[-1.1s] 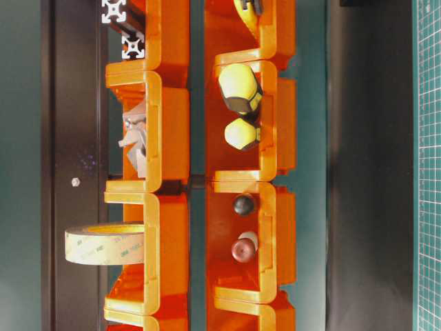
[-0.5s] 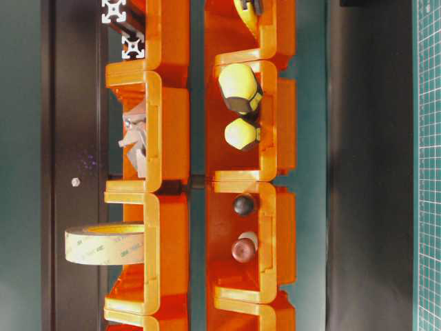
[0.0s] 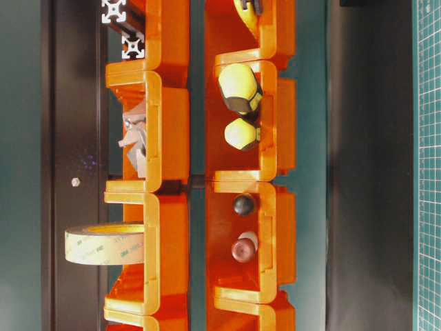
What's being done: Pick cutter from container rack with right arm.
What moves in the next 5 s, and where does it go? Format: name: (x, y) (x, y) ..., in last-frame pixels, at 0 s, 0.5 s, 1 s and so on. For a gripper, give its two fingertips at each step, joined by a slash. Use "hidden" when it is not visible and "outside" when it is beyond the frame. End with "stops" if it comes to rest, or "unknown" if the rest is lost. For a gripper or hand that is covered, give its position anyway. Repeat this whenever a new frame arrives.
yellow box cutter: (249, 12) (249, 12) (249, 12) (249, 12) (248, 13) (244, 14) (225, 14) (184, 13) (173, 28) (318, 102) (406, 146)
black robot gripper: outside outside outside (221, 15)/(266, 0) (228, 12)/(264, 0) (227, 4)/(248, 0) (205, 2)/(223, 0) outside outside outside (402, 187)/(440, 154)

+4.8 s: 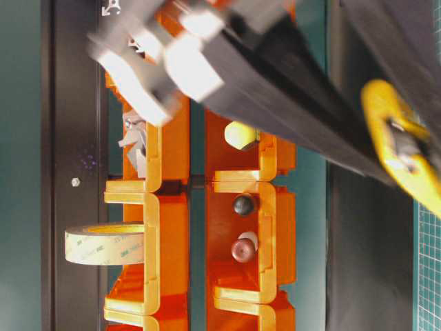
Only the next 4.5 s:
black robot gripper: (396, 185)/(440, 153) (413, 191)/(440, 157) (430, 197)/(440, 160) (413, 186)/(423, 152) (348, 153)/(383, 128) (283, 119)/(341, 102) (160, 46)/(180, 33) (132, 25)/(145, 12) stops

